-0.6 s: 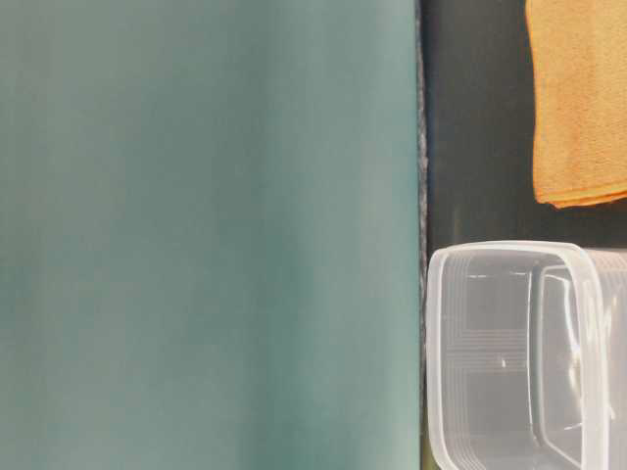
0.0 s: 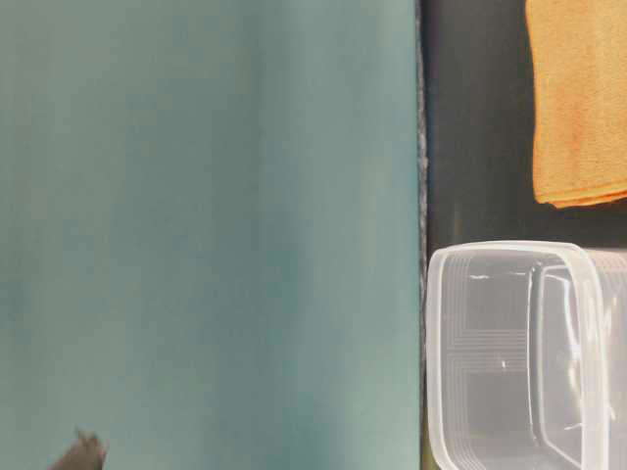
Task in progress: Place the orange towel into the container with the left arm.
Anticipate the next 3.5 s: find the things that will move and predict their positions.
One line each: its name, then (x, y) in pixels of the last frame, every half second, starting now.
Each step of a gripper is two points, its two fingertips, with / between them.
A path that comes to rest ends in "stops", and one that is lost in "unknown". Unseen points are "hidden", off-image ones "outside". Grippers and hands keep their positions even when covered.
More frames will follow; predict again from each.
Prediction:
orange towel: (586, 100) (586, 100) (586, 100) (586, 100) (586, 100) (562, 86) (484, 166) (372, 314)
black robot gripper: (79, 431)/(97, 438) (227, 290)/(239, 300) (374, 150)/(381, 163) (489, 100)/(493, 119) (604, 51)/(605, 77) (546, 36)/(546, 54) (442, 137)/(444, 150) (336, 314)/(339, 327)

